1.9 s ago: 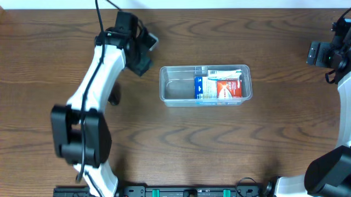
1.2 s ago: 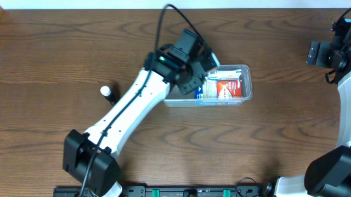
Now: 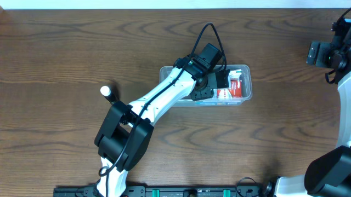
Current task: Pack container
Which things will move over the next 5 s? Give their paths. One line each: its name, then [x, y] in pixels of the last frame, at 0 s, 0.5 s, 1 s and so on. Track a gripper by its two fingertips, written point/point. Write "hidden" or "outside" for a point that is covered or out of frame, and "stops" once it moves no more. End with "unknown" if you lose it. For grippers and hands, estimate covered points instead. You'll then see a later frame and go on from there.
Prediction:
dark bottle with white cap: [110, 96] [110, 96] [110, 96] [110, 96] [110, 96] [110, 96] [110, 96] [110, 95] [111, 94] [128, 86] [148, 77]
robot's left gripper: [203, 81]/[205, 95] [204, 78]/[207, 96] [208, 78]/[210, 97] [198, 66]/[207, 84] [112, 67]/[137, 72] [89, 87]/[112, 80] [96, 97]/[114, 87] [102, 93]/[111, 88] [104, 89]/[109, 85] [110, 91]/[116, 89] [143, 67]/[149, 67]

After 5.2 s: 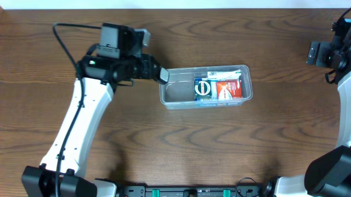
dark bottle with white cap: [157, 74] hidden [175, 88] [177, 90] stops
robot's left gripper: [152, 66]/[159, 66] [172, 72]/[179, 73] [174, 78]/[180, 79] [174, 81]/[180, 81] [173, 81]/[181, 81] [175, 82]/[185, 82] [173, 82]/[186, 82] [142, 88]/[173, 97] [97, 139]/[131, 151] [96, 118]/[130, 123] [94, 98]/[124, 97]

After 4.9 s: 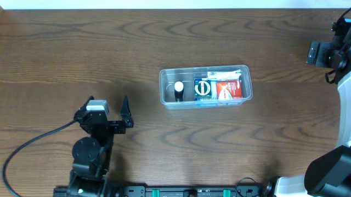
robot's left gripper: [93, 97]/[125, 96] [87, 106]/[117, 103] [91, 113]/[120, 110] stops
robot's right gripper: [315, 50]/[350, 54] [315, 50]/[350, 54] [315, 50]/[350, 54] [315, 50]/[350, 54] [315, 50]/[350, 54] [305, 44]/[342, 45] [254, 76]/[287, 70] [262, 101]/[294, 101] [258, 109]/[288, 109] stops

